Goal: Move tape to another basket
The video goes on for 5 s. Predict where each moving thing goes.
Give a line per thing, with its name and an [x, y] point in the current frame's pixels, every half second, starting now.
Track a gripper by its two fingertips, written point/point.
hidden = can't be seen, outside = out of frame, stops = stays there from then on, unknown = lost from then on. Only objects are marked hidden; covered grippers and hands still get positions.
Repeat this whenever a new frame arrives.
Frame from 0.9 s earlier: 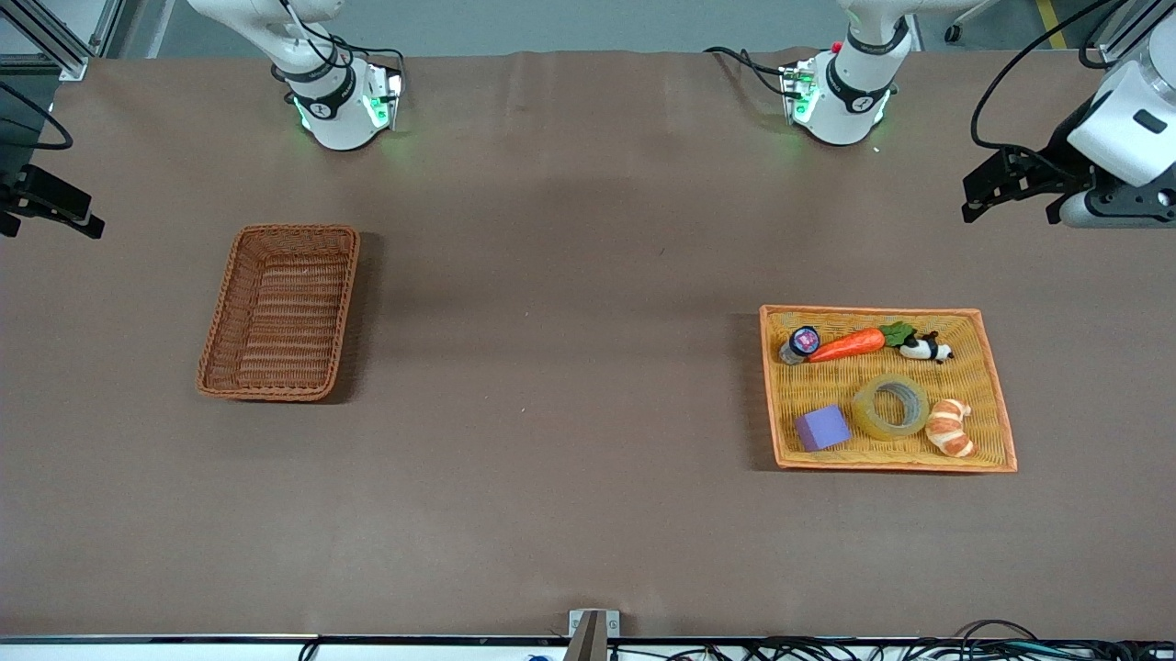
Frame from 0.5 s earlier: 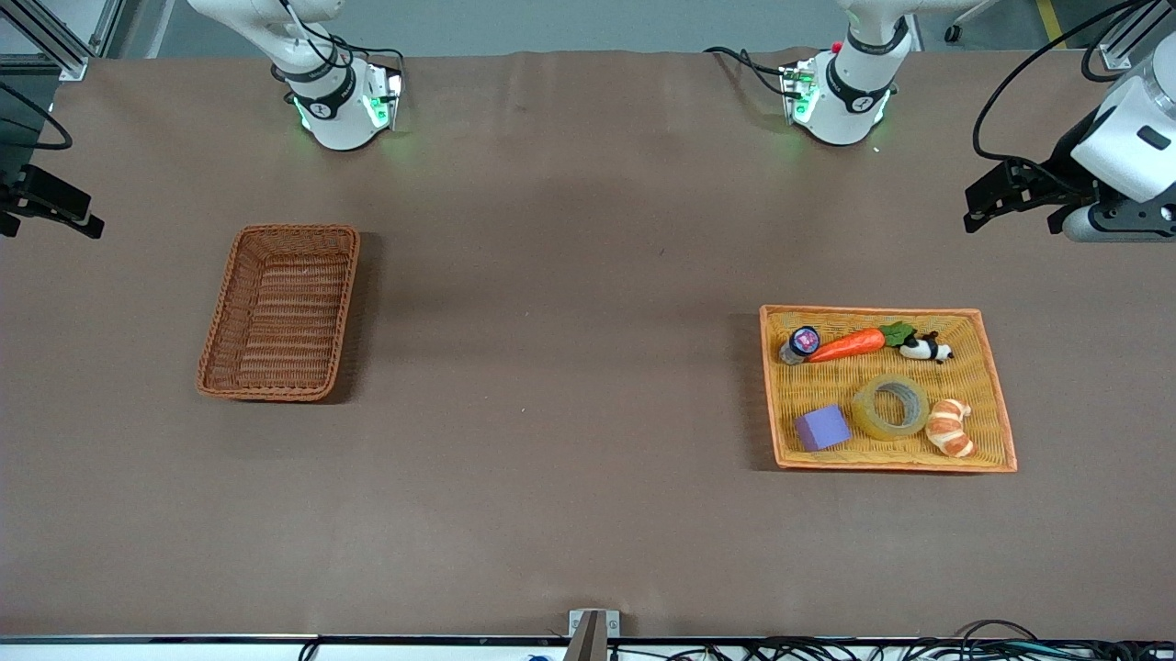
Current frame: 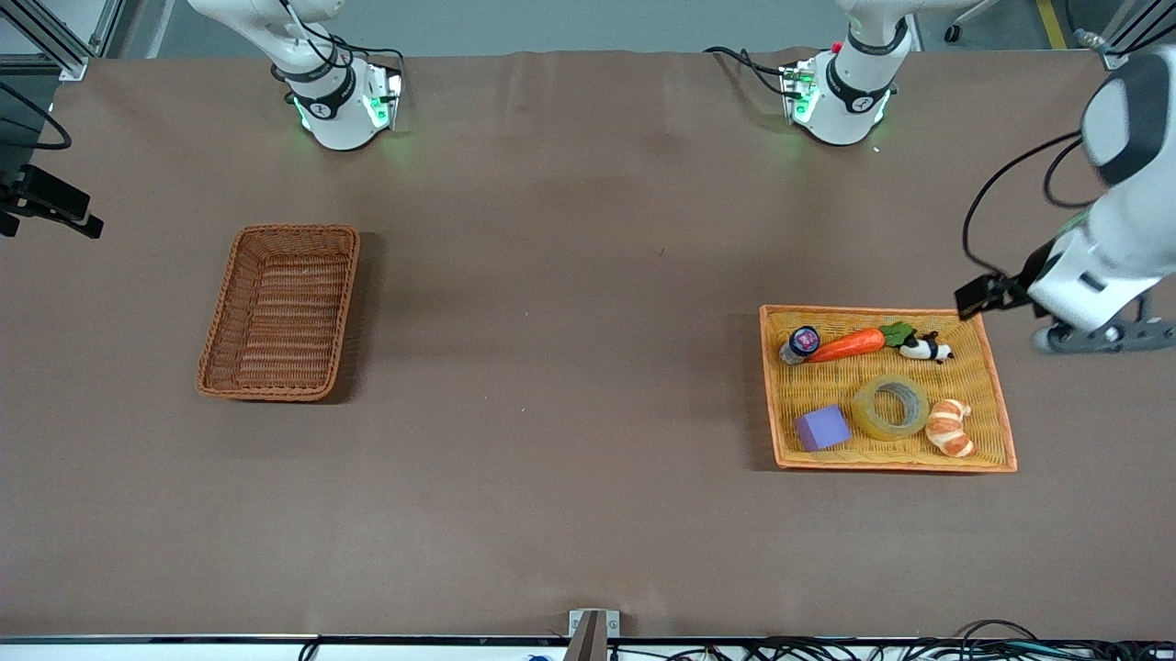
yellowish tape roll: [889, 406] [889, 406] [889, 406] [889, 406] [788, 382] [687, 358] [604, 340] [574, 343] [543, 346] [533, 347] [533, 347]
robot's left gripper: [963, 315]/[1033, 312] [922, 383]/[977, 379] [898, 408]/[941, 403] [908, 408]/[922, 406] [932, 399]/[945, 398] [777, 360]/[789, 357] [603, 333]/[614, 329] [550, 336]/[560, 332] [543, 352]/[572, 342] [668, 382]/[724, 354] [870, 348]/[945, 331]
robot's right gripper: [22, 231]/[99, 232] [21, 231]/[99, 232] [21, 231]/[99, 232] [21, 231]/[99, 232] [21, 231]/[99, 232] [21, 231]/[99, 232] [21, 231]/[98, 232] [22, 230]/[99, 230] [46, 233]/[124, 230] [295, 307]/[361, 299] [471, 333]/[523, 326]

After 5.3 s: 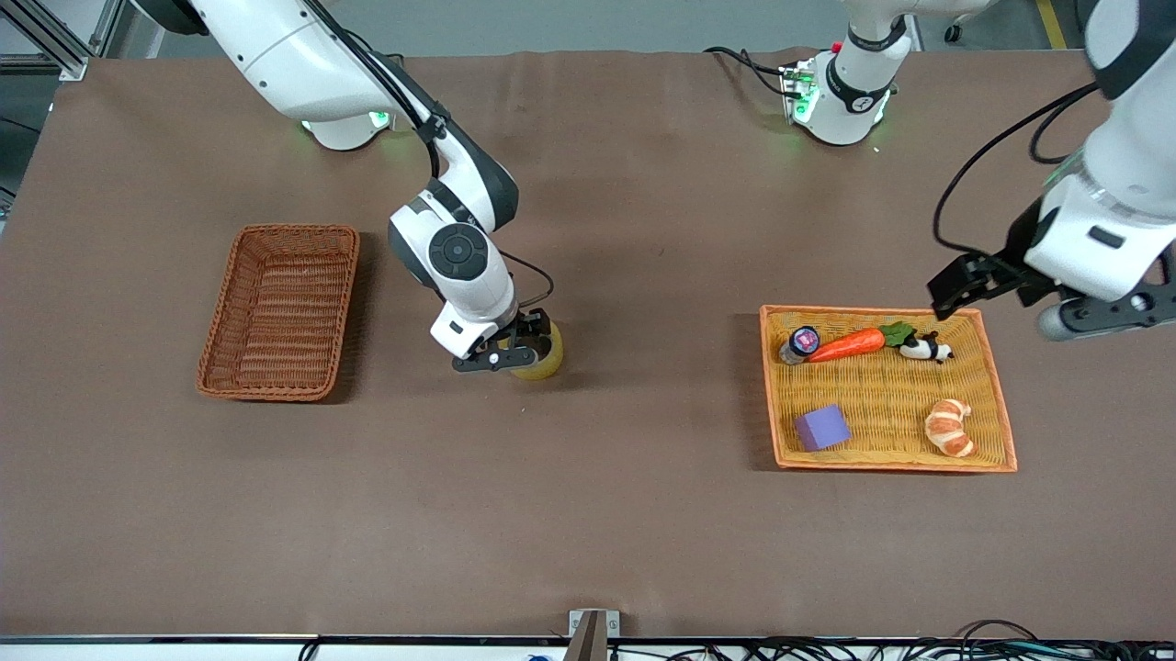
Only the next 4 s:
yellowish tape roll: [533, 347] [533, 347] [534, 346] [486, 337] [395, 321] [305, 305] [267, 299] [276, 303] [284, 307]
robot's left gripper: [940, 313]/[1020, 300] [982, 264]/[1061, 258] [1001, 224]/[1082, 219] stops
robot's right gripper: [485, 339]/[533, 333] [487, 344]/[533, 336] [499, 347]/[527, 344] [487, 343]/[498, 344] [301, 307]/[315, 309] [210, 297]/[223, 296] [247, 307]/[259, 306] [248, 312]/[275, 309] [179, 287]/[236, 285]

